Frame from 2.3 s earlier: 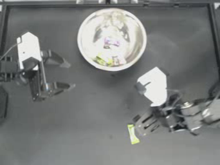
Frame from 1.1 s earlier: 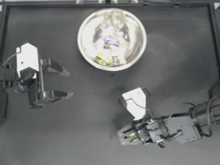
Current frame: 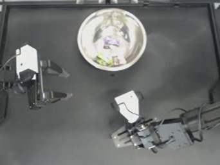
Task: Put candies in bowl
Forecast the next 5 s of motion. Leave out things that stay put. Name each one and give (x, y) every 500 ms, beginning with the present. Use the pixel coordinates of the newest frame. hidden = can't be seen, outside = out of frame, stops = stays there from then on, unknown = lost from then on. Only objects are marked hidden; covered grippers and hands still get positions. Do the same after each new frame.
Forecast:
green wrapped candy: hidden hidden (118, 85) (116, 70) (115, 54) (113, 45) stops
purple wrapped candy: (112, 42) (112, 42) (112, 42) hidden hidden hidden (113, 37) stops
white and brown wrapped candy: (111, 47) (111, 47) (110, 48) (109, 50) (108, 51) stops
robot's left gripper: (62, 84) (62, 85) (61, 85) (61, 86) (61, 86) (61, 86) (61, 87) (59, 94) (55, 96) (49, 95) (45, 94)
robot's right gripper: (133, 126) (128, 108) (122, 67) (125, 30) (120, 28) (118, 32) (125, 56) (135, 74) (149, 80) (153, 82) (158, 83)

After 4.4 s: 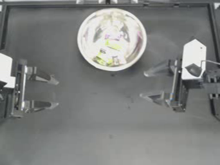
robot's left gripper: (49, 94) (46, 94) (41, 93) (36, 92) (32, 92) (29, 90) (27, 88) (22, 86) (18, 84) (14, 83) (11, 81)
robot's right gripper: (153, 82) (158, 83) (162, 86) (169, 85) (174, 84) (176, 80) (182, 79) (187, 78) (192, 76) (198, 75) (202, 72)

